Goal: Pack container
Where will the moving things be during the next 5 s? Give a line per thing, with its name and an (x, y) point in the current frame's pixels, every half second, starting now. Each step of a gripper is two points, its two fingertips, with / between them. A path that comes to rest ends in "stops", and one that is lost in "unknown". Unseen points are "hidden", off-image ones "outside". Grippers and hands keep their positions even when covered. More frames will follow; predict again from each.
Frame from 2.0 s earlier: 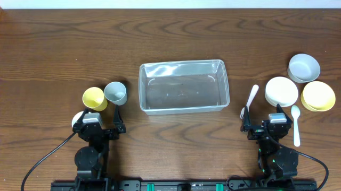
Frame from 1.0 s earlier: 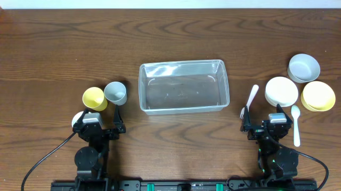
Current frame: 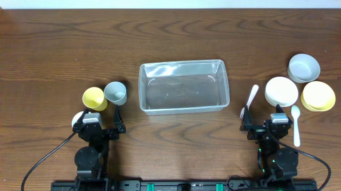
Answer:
grey cup: (116, 93) (116, 93) (116, 93) (116, 93) (116, 93) (115, 94) (113, 93) (117, 83) hidden (154, 79) (153, 79)
robot's left gripper: (88, 110)/(116, 107) (85, 112)/(114, 106) (86, 93)/(116, 86) (106, 93)/(133, 89) (112, 97)/(137, 94) (115, 94)/(125, 94) (119, 95)/(121, 95) (123, 95)/(123, 95) (152, 72)/(153, 72) (163, 84)/(163, 84) (150, 81)/(167, 86)
robot's right gripper: (247, 106)/(276, 106) (246, 105)/(275, 105) (234, 87)/(262, 85) (236, 93)/(261, 98) (235, 97)/(260, 102) (235, 99)/(260, 103) (235, 100)/(261, 104) stops

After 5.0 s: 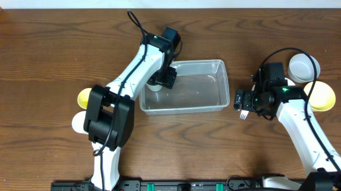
yellow cup: (90, 100) (90, 100) (90, 100) (91, 102) (108, 99) (127, 95) (147, 91) (150, 97) (151, 99) (151, 103) (152, 103)
robot's left gripper: (149, 81)/(167, 86) (83, 64)/(113, 60) (91, 102)/(113, 94) (100, 105)/(113, 100) (104, 100)/(104, 100) (113, 80)/(113, 80) (157, 89)/(158, 89) (158, 99)/(158, 99) (159, 103)/(160, 103) (150, 105)/(161, 108) (105, 82)/(122, 80)

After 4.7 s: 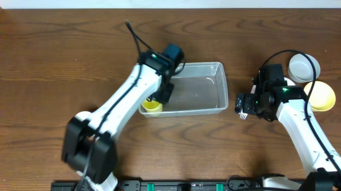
robot's left gripper: (146, 93)/(159, 97) (83, 97)/(100, 91) (90, 132)/(103, 124) (99, 129)/(99, 129) (99, 129)/(99, 128) (99, 129)/(99, 129) (88, 118)/(99, 112) (82, 118)/(94, 112) (93, 118)/(93, 118) (97, 99)/(98, 98) (146, 67)/(147, 67)
robot's right gripper: (237, 106)/(263, 111) (237, 106)/(263, 111) (237, 106)/(263, 110) (237, 107)/(263, 112) (237, 107)/(263, 112) (237, 107)/(263, 111) (238, 105)/(264, 109) (238, 105)/(264, 110) (238, 106)/(264, 110) (238, 104)/(264, 109) (260, 98)/(285, 109)

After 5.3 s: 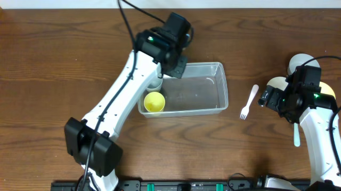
white bowl: (281, 92) (281, 92) (281, 92) (281, 92) (281, 92) (281, 92) (281, 92) (280, 91) (262, 79) (219, 67) (205, 82)
robot's left gripper: (172, 68)/(173, 68) (181, 80)/(181, 80) (177, 82)/(182, 84) (170, 71)/(182, 76) (92, 52)/(111, 49) (97, 84)/(114, 79) (100, 94)/(116, 89) stops
robot's right gripper: (261, 98)/(286, 110) (261, 98)/(286, 110) (261, 99)/(285, 111) (260, 100)/(285, 112) (267, 78)/(295, 85) (257, 81)/(281, 84) (256, 90)/(269, 92) (264, 91)/(264, 91) (258, 73)/(258, 73) (198, 81)/(198, 81) (197, 86)/(200, 84)

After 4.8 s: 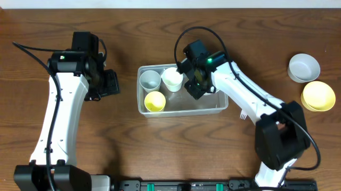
grey bowl: (304, 68) (304, 68) (304, 68) (304, 68) (302, 69) (296, 71) (282, 55) (220, 56) (209, 76) (206, 81) (206, 81)
robot's right gripper: (196, 89)/(196, 89) (197, 87)/(206, 80) (257, 39)/(284, 38) (279, 67)/(300, 73) (281, 71)/(290, 73) (283, 70)/(283, 70) (265, 51)/(265, 51) (205, 69)/(205, 69) (197, 81)/(202, 78) (226, 59)/(240, 57) (324, 76)/(339, 88)

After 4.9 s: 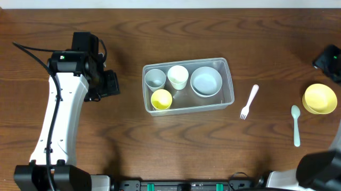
yellow bowl: (320, 99) (320, 99) (322, 100) (308, 79) (281, 62) (212, 69) (207, 80) stops
robot's right gripper: (323, 65)/(339, 78) (308, 91)/(322, 102) (307, 95)/(312, 99) (308, 95)/(308, 95) (256, 49)/(257, 49) (198, 75)/(200, 74) (209, 68)/(221, 65) (298, 75)/(312, 81) (290, 102)/(311, 113) (289, 105)/(310, 113) (283, 110)/(304, 118)

